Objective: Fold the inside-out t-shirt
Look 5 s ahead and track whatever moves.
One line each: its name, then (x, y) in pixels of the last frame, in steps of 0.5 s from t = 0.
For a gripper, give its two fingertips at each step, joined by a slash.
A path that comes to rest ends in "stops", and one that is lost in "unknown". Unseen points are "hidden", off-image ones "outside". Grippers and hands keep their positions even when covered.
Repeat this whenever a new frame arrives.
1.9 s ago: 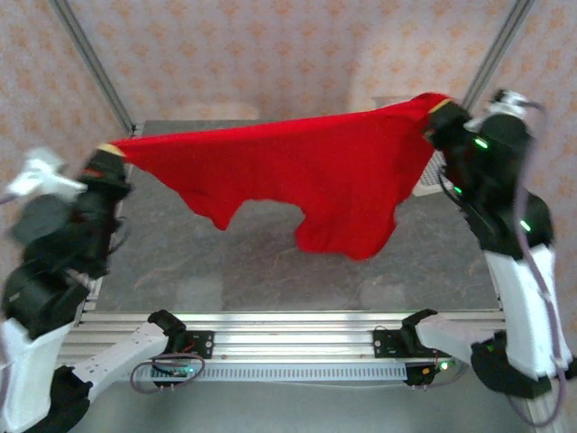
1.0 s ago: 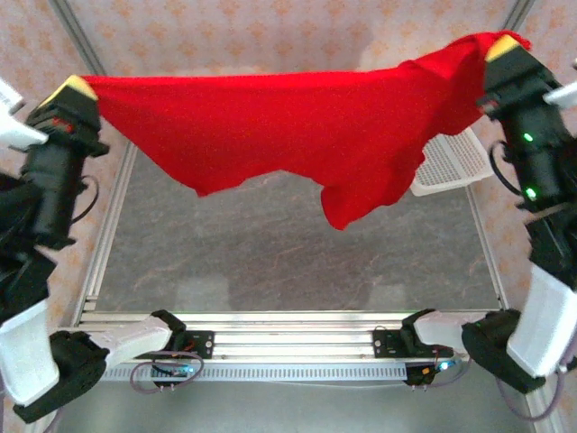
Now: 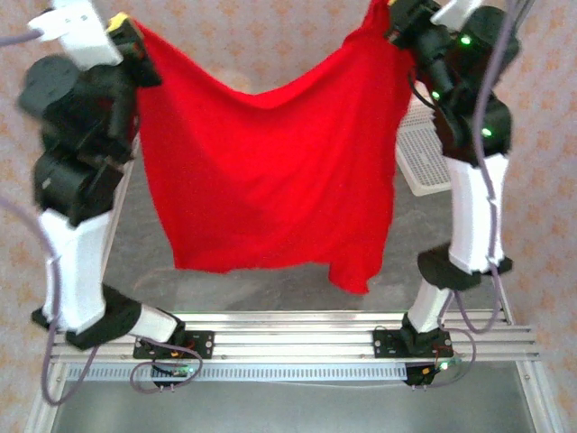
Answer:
red t-shirt: (273, 168) (277, 182) (280, 196) (283, 208) (287, 218) (288, 221) (288, 219) (288, 217) (288, 216) (288, 214) (287, 208)
robot's left gripper: (116, 19)/(116, 19) (124, 16)/(124, 16) (196, 218)/(196, 218) (183, 248)/(187, 245) (172, 218)/(184, 208) (184, 199)/(184, 199) (201, 175)/(201, 175) (203, 142)/(203, 142) (185, 182)/(185, 182) (196, 198)/(196, 198) (205, 158)/(205, 158)
robot's right gripper: outside outside (357, 212)/(357, 212) (377, 245)/(378, 246) (366, 193)/(381, 202) (346, 194)/(346, 194) (350, 199)/(350, 199) (350, 197)/(350, 197) (356, 196)/(356, 196) (356, 207)/(356, 207) (351, 210)/(351, 210)

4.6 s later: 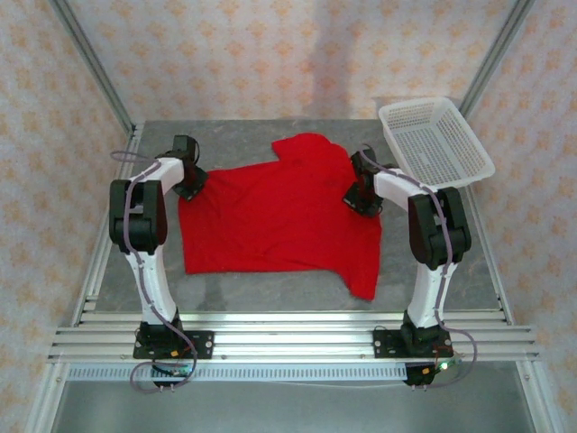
red t-shirt: (288, 213) (287, 207) (285, 201) (284, 197) (284, 197) (284, 197) (284, 197) (284, 197) (284, 197) (287, 197) (290, 194)
robot's left gripper: (197, 191)/(197, 191) (206, 154)/(206, 154) (182, 149)/(192, 138) (174, 193)/(188, 180) (169, 216)/(183, 203) (170, 220)/(181, 209) (181, 203)/(189, 195) (186, 198)/(192, 191) (188, 200)/(194, 195) (192, 198)/(192, 198) (165, 214)/(165, 214)
robot's right gripper: (355, 209)/(355, 209) (350, 210)/(350, 210) (371, 216)/(378, 222) (350, 248)/(357, 253) (348, 251)/(358, 259) (355, 251)/(355, 251) (358, 254)/(358, 254) (362, 257)/(362, 257) (364, 256)/(364, 256) (366, 255)/(366, 255) (374, 260)/(374, 260)

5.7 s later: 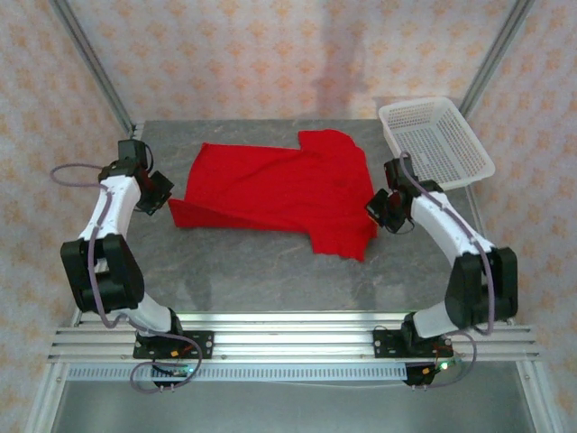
red t-shirt: (288, 189) (286, 187) (287, 185) (288, 184) (287, 184) (287, 184) (287, 184) (286, 182) (286, 182) (286, 182) (287, 201)
robot's left gripper: (165, 199)/(165, 199) (167, 195)/(167, 195) (175, 195)/(175, 195) (185, 185)/(185, 185) (177, 183)/(187, 174) (209, 181)/(223, 171) (212, 201)/(227, 192) (211, 209)/(226, 199) (210, 218)/(224, 207) (205, 210)/(205, 210) (202, 232)/(202, 232)
robot's right gripper: (373, 218)/(373, 218) (368, 195)/(368, 195) (369, 193)/(369, 193) (369, 193)/(369, 193) (372, 192)/(380, 198) (365, 229)/(373, 236) (361, 225)/(363, 226) (358, 196)/(358, 196) (353, 158)/(358, 166) (366, 203)/(366, 203) (370, 226)/(370, 226)

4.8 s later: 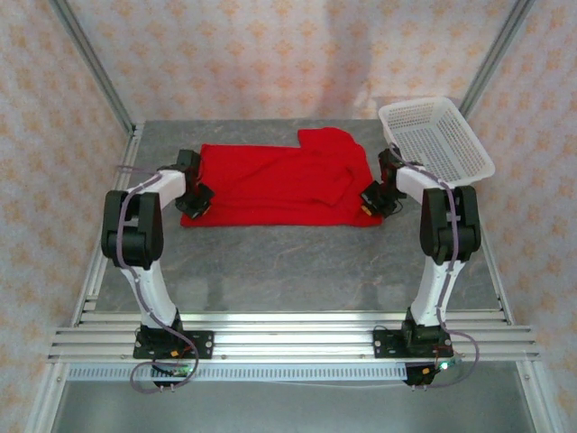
red t-shirt: (286, 182) (288, 229) (288, 236) (288, 236) (288, 236) (288, 236) (288, 236) (287, 237) (284, 238) (279, 238) (285, 250)
robot's left gripper: (205, 211)/(205, 211) (196, 265)/(196, 265) (187, 234)/(200, 219) (185, 232)/(204, 216) (184, 235)/(204, 220) (184, 200)/(201, 189) (194, 194)/(204, 190) (191, 197)/(191, 197) (179, 196)/(179, 196) (176, 189)/(176, 189) (172, 229)/(172, 229)
robot's right gripper: (366, 211)/(366, 211) (376, 256)/(376, 256) (372, 182)/(382, 189) (352, 187)/(368, 191) (353, 187)/(360, 188) (356, 188)/(356, 188) (355, 186)/(355, 186) (358, 185)/(358, 185) (363, 186)/(363, 186) (366, 186)/(366, 186) (371, 203)/(371, 203)

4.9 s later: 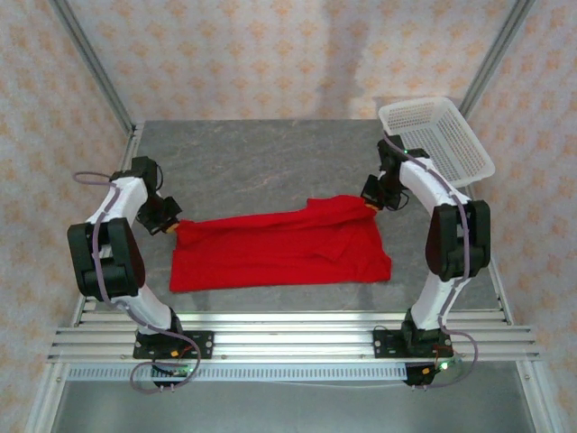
red t-shirt: (285, 248) (285, 255) (285, 258) (285, 258) (285, 258) (285, 258) (285, 257) (285, 257) (282, 259) (283, 260) (288, 250)
robot's left gripper: (173, 227)/(173, 227) (169, 254)/(169, 254) (157, 238)/(168, 229) (167, 238)/(179, 229) (168, 245)/(181, 236) (183, 235)/(195, 230) (189, 235)/(189, 235) (182, 234)/(183, 234) (162, 219)/(168, 213) (177, 242)/(180, 238) (210, 273)/(210, 273)
robot's right gripper: (370, 205)/(370, 205) (373, 241)/(374, 241) (365, 212)/(376, 216) (338, 216)/(349, 218) (335, 214)/(340, 215) (339, 209)/(339, 209) (342, 209)/(342, 209) (347, 211)/(347, 211) (352, 215)/(352, 215) (348, 263)/(356, 266) (359, 245)/(359, 245)

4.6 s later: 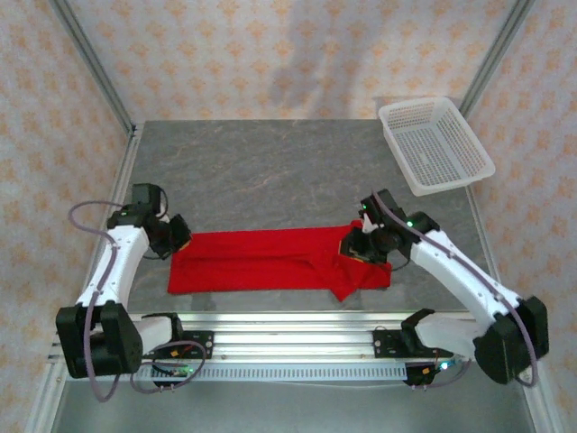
red t-shirt: (283, 260) (290, 248) (297, 235) (305, 223) (307, 221) (305, 218) (304, 218) (306, 222) (308, 225) stops
robot's left gripper: (187, 241)/(187, 241) (212, 271)/(212, 271) (244, 207)/(244, 207) (289, 157)/(289, 157) (277, 160)/(281, 157) (248, 206)/(262, 197) (235, 248)/(251, 237) (256, 277)/(276, 264) (283, 282)/(300, 273) (299, 277)/(312, 271) (305, 270)/(305, 270)
robot's right gripper: (343, 252)/(352, 255) (359, 246)/(359, 246) (358, 244)/(358, 244) (323, 271)/(323, 271) (326, 234)/(332, 238) (348, 262)/(361, 269) (342, 265)/(343, 265) (344, 264)/(344, 264) (344, 266)/(344, 266) (345, 267)/(345, 267) (350, 270)/(350, 270)

